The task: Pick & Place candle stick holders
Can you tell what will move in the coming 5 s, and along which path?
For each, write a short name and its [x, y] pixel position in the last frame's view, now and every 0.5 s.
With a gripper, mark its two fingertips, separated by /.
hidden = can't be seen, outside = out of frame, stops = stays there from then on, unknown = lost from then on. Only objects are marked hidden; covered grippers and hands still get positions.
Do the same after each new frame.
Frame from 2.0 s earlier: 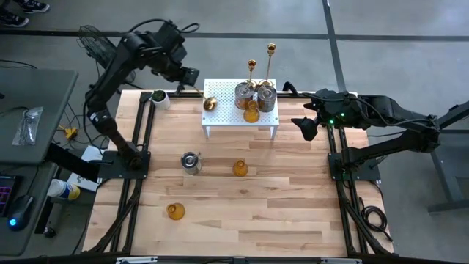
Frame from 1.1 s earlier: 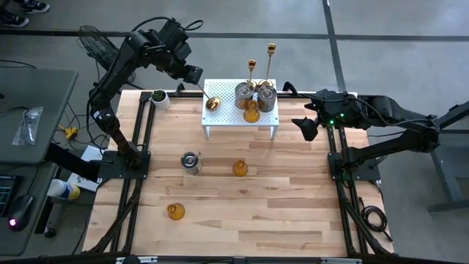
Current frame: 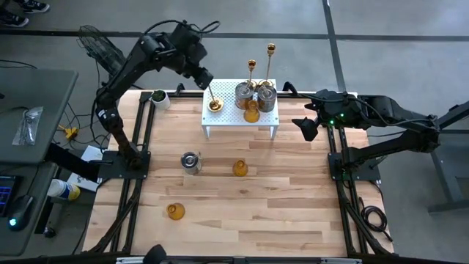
gold candlestick holder: [211, 93] [220, 90] stops
robot's left gripper: [204, 73]/[209, 77] [217, 72]/[220, 78] [220, 68]/[224, 75] [218, 71]/[221, 77] [218, 71]/[222, 78] [218, 70]/[222, 79] [215, 69]/[220, 80] [211, 74]/[216, 84] [209, 85]/[214, 94] [216, 82]/[221, 92] [221, 78]/[227, 86]
robot's right gripper: [292, 120]/[303, 107] [292, 120]/[303, 107] [292, 120]/[303, 107] [291, 120]/[303, 107] [291, 120]/[303, 107] [291, 120]/[303, 107] [291, 120]/[303, 107] [293, 121]/[304, 108] [297, 118]/[310, 105] [299, 116]/[312, 102] [300, 113]/[313, 100]

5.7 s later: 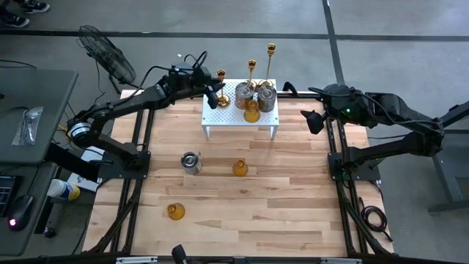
gold candlestick holder: [222, 89] [222, 88] [218, 81] [216, 76] [218, 75] [220, 74] stops
robot's left gripper: [223, 81]/[225, 84] [224, 82]/[224, 82] [220, 76]/[220, 76] [218, 70]/[218, 71] [223, 65]/[223, 66] [225, 66]/[225, 66] [225, 67]/[225, 68] [224, 69]/[225, 70] [224, 70]/[225, 71] [225, 71]/[226, 74] [221, 65]/[224, 73]
robot's right gripper: [300, 112]/[314, 99] [300, 112]/[314, 99] [300, 111]/[314, 98] [296, 109]/[308, 95] [286, 102]/[298, 89] [286, 95]/[299, 85] stops

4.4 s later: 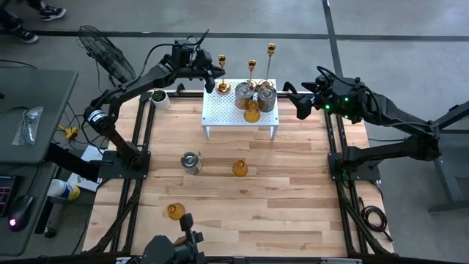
robot's left gripper: [225, 71]/[225, 73] [222, 66]/[225, 74] [212, 70]/[216, 79] [202, 74]/[206, 81] [202, 85]/[207, 93] [206, 98]/[212, 106] [206, 105]/[212, 113] [209, 116]/[213, 123] [191, 116]/[195, 125] [188, 123]/[194, 129] [185, 130]/[192, 134]
robot's right gripper: [287, 94]/[300, 84] [287, 95]/[300, 85] [288, 102]/[301, 92] [289, 117]/[298, 108] [290, 133]/[293, 125] [293, 141]/[293, 134] [294, 146]/[293, 138] [292, 149]/[293, 140] stops

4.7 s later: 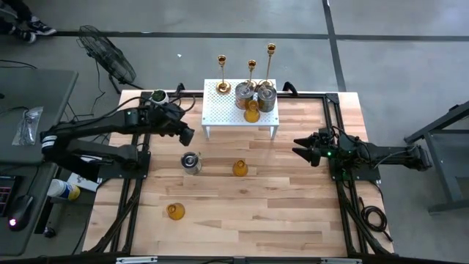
robot's left gripper: [188, 125]/[194, 131] [181, 133]/[189, 137] [178, 141]/[188, 142] [180, 142]/[190, 142] [182, 142]/[199, 143] [183, 148]/[201, 149] [182, 153]/[200, 157] [181, 151]/[197, 159] [185, 152]/[197, 165] [186, 152]/[195, 167] [185, 153]/[193, 169]

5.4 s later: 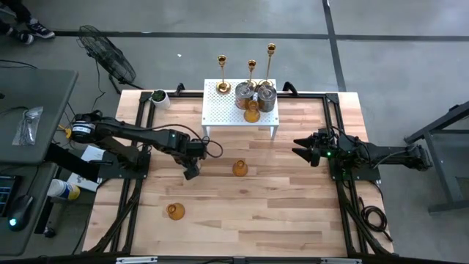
gray glass candle holder: [191, 163] [191, 163] [191, 162] [191, 162] [191, 153] [198, 133] [208, 112] [213, 106] [217, 104] stops
robot's left gripper: [186, 155]/[193, 171] [188, 154]/[196, 170] [190, 158]/[197, 172] [189, 159]/[197, 173] [186, 149]/[197, 161] [192, 128]/[207, 136] [200, 107]/[215, 114] [207, 99]/[221, 108] [210, 99]/[225, 105] stops

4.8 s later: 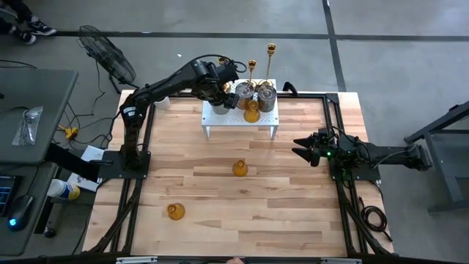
robot's left gripper: [212, 99]/[227, 104] [211, 99]/[228, 105] [213, 97]/[229, 104] [213, 96]/[230, 103] [212, 89]/[229, 98] [212, 80]/[229, 91] [216, 76]/[231, 90] [201, 83]/[212, 93] [199, 102]/[203, 106] [205, 108]/[205, 108] [211, 104]/[211, 104]

